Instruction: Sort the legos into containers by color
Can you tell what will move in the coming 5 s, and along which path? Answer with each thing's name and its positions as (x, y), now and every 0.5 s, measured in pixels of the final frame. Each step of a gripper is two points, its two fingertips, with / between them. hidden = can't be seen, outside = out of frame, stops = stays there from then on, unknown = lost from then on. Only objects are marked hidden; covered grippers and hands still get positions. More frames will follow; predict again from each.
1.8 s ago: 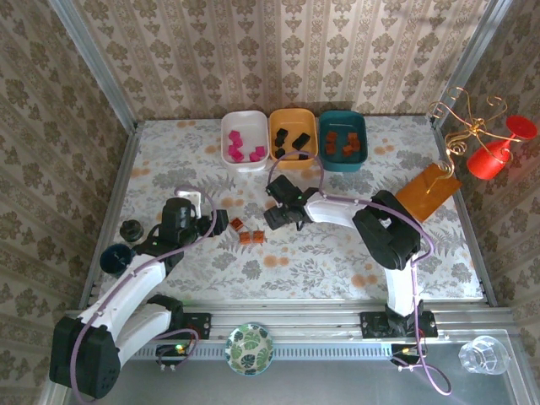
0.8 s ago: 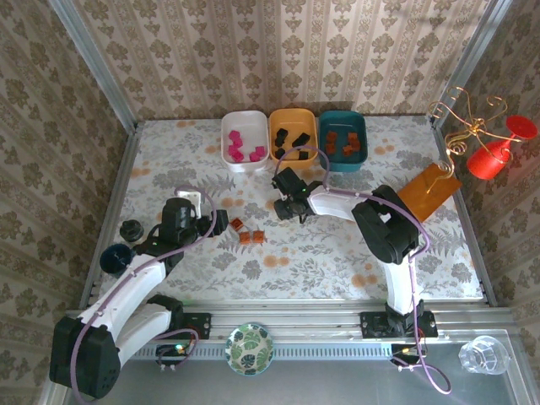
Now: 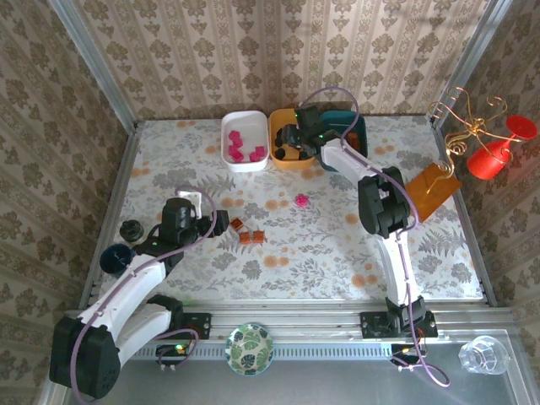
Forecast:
orange lego brick: (236, 224) hidden hidden hidden hidden hidden hidden hidden (338, 159) stops
robot's left gripper: (202, 214)/(224, 213) (218, 216)/(238, 218) (225, 214)/(246, 216) (231, 220)/(245, 223) (240, 215)/(248, 217) (300, 164)/(308, 166) (329, 144)/(336, 148) (327, 137)/(344, 145) (289, 147)/(309, 155) (224, 189)/(247, 193) (204, 205)/(227, 206)
robot's right gripper: (288, 133)/(300, 134) (280, 174)/(302, 170) (292, 212)/(314, 204) (292, 209)/(315, 202) (296, 209)/(320, 203) (341, 200)/(369, 201) (347, 203)/(375, 204) (350, 204)/(378, 206) (327, 218)/(353, 215) (264, 247)/(283, 229) (256, 236)/(270, 222)

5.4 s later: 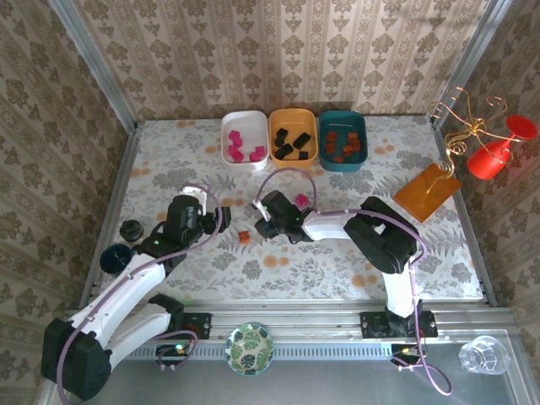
orange lego brick: (244, 237) (244, 237) (244, 237) (244, 237) (244, 237) hidden hidden hidden hidden hidden (343, 136)
robot's left gripper: (201, 207)/(225, 208) (204, 208)/(227, 210) (209, 207)/(231, 209) (212, 210)/(234, 212) (192, 219)/(215, 218) (188, 225)/(208, 220) (190, 225)/(209, 221) (199, 223)/(218, 220) (238, 218)/(257, 223) (249, 210)/(269, 217) (251, 211)/(271, 218)
robot's right gripper: (260, 225)/(269, 218) (267, 220)/(274, 216) (318, 151)/(327, 152) (324, 135)/(342, 137) (260, 214)/(280, 204) (241, 242)/(260, 230) (244, 238)/(256, 231) (271, 222)/(278, 219) (328, 146)/(336, 147) (332, 124)/(348, 128) (296, 178)/(319, 174)

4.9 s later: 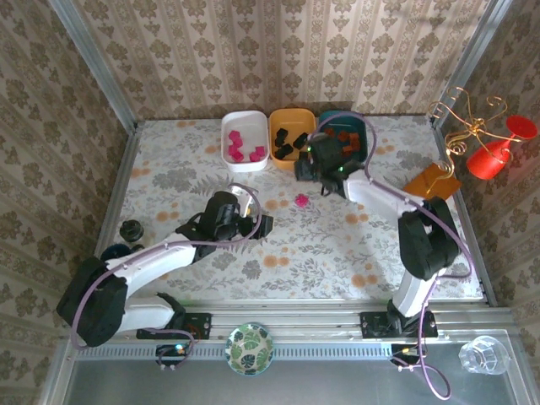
pink lego brick: (301, 200) hidden hidden hidden hidden (246, 145) stops
robot's left gripper: (250, 210)/(271, 218) (243, 211)/(262, 217) (242, 210)/(261, 216) (237, 207)/(256, 212) (216, 205)/(237, 207) (208, 204)/(229, 204) (180, 204)/(209, 201) (153, 197)/(186, 193) (160, 199)/(191, 198) (159, 195)/(189, 195) (164, 190)/(192, 190)
robot's right gripper: (303, 166)/(324, 164) (292, 201)/(313, 194) (291, 204)/(304, 199) (284, 196)/(292, 194) (247, 134)/(258, 132) (253, 144)/(271, 143) (330, 182)/(362, 176) (377, 202)/(410, 207) (363, 194)/(395, 195) (360, 188)/(390, 188) (367, 188)/(397, 190)

